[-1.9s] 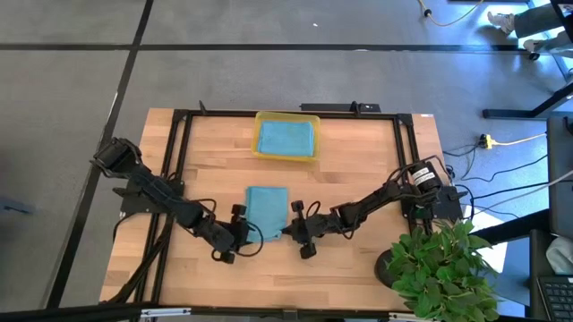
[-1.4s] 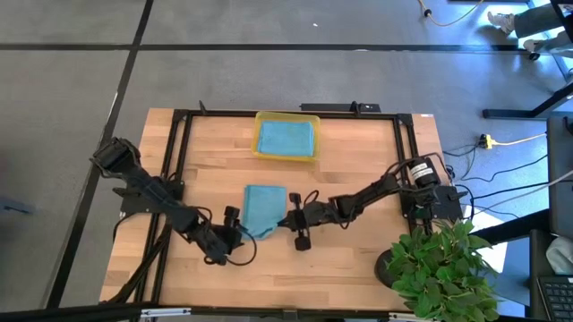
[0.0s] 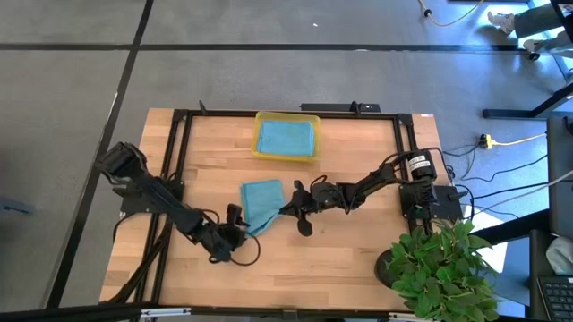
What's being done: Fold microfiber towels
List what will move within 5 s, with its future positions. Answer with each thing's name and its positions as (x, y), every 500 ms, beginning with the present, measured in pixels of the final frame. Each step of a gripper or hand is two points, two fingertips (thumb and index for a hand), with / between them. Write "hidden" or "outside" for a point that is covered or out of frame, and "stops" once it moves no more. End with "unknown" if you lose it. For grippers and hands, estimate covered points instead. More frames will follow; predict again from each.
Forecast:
light blue microfiber towel: (262, 207) (262, 207) (266, 207) (269, 207) (270, 207) (270, 207) (271, 209) (272, 222) (271, 232) (271, 227) (271, 241)
robot's left gripper: (249, 226)/(246, 238) (251, 227)/(248, 239) (251, 223)/(250, 230) (251, 226)/(251, 226) (251, 226)/(251, 226) (251, 226)/(251, 226) (251, 226)/(251, 226) (252, 244)/(252, 244) (254, 247)/(254, 247) (251, 239)/(251, 239) (252, 254)/(252, 254)
robot's right gripper: (278, 213)/(278, 213) (278, 214)/(278, 214) (280, 219)/(280, 219) (287, 234)/(285, 229) (290, 238)/(286, 225) (285, 233)/(282, 219) (283, 235)/(280, 228) (286, 246)/(286, 245) (285, 250)/(285, 250) (288, 234)/(288, 234) (287, 251)/(287, 250)

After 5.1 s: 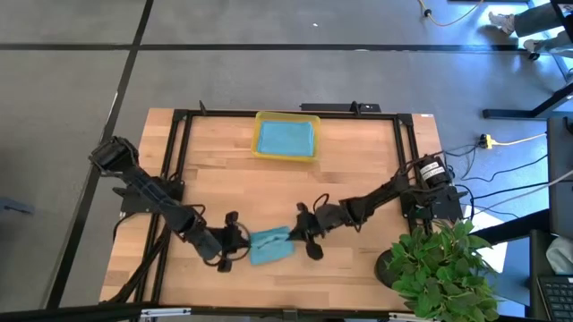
light blue microfiber towel: (271, 245) (273, 238) (274, 231) (274, 231) (274, 230) (273, 229) stops
robot's left gripper: (251, 248)/(251, 248) (250, 234)/(250, 234) (251, 234)/(251, 239) (257, 242)/(256, 247) (259, 240)/(258, 245) (262, 247)/(260, 252) (266, 248)/(265, 254) (265, 241)/(263, 253) (266, 236)/(265, 252) (264, 235)/(263, 248) (263, 237)/(262, 238)
robot's right gripper: (285, 241)/(285, 241) (286, 222)/(286, 221) (285, 221)/(286, 214) (286, 225)/(285, 214) (284, 223)/(284, 222) (281, 221)/(280, 217) (291, 250)/(287, 239) (289, 247)/(285, 230) (288, 244)/(285, 227) (290, 244)/(286, 227) (295, 250)/(289, 235)

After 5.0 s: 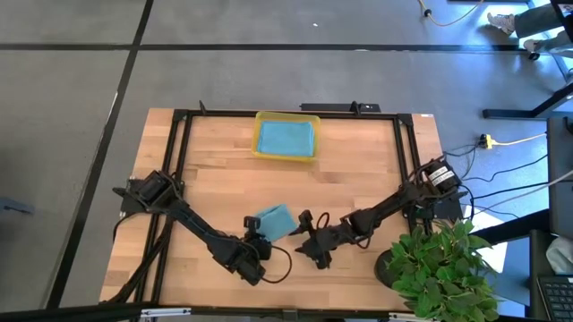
light blue microfiber towel: (273, 224) (275, 224) (277, 222) (277, 214) (282, 178) (288, 132) (289, 113) (287, 112) (286, 120) (286, 131) (286, 134)
hand on the left: outside outside outside outside outside (226, 319)/(228, 311) (222, 305)/(228, 295) (221, 295)/(229, 283) (224, 303)/(233, 291) (232, 318)/(236, 307) (238, 320)/(235, 310)
robot's left gripper: (263, 237)/(262, 238) (266, 238)/(266, 238) (267, 240)/(267, 240) (266, 235)/(266, 236) (269, 188)/(269, 188) (277, 127)/(277, 127) (279, 105)/(279, 105) (273, 101)/(273, 101) (276, 112)/(276, 112) (274, 132)/(273, 134) (270, 136)/(268, 142)
robot's right gripper: (295, 250)/(289, 235) (295, 243)/(290, 230) (292, 230)/(289, 217) (292, 225)/(292, 225) (295, 183)/(295, 183) (306, 129)/(306, 129) (307, 112)/(308, 111) (301, 109)/(301, 109) (302, 123)/(302, 123) (299, 144)/(299, 142) (300, 153)/(298, 142)

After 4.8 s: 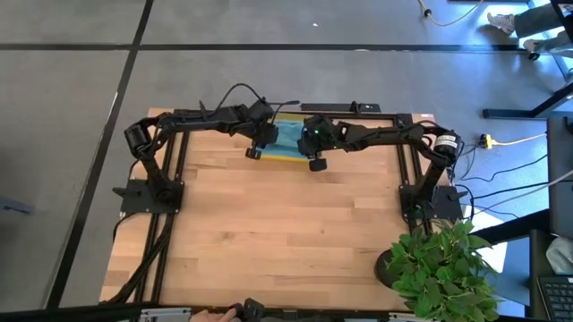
robot's left gripper: (271, 137)/(270, 142) (274, 131)/(273, 138) (284, 129)/(283, 135) (287, 139)/(287, 143) (286, 122)/(286, 127) (246, 137)/(246, 142) (226, 172)/(226, 172) (225, 178)/(225, 178) (224, 192)/(224, 192) (222, 197)/(222, 197) (222, 199)/(222, 199)
robot's right gripper: (299, 151)/(298, 143) (298, 147)/(297, 134) (293, 133)/(293, 131) (292, 142)/(292, 140) (296, 130)/(296, 128) (331, 135)/(331, 134) (352, 164)/(352, 164) (357, 164)/(357, 164) (359, 177)/(359, 177) (363, 180)/(363, 180) (360, 183)/(360, 182)

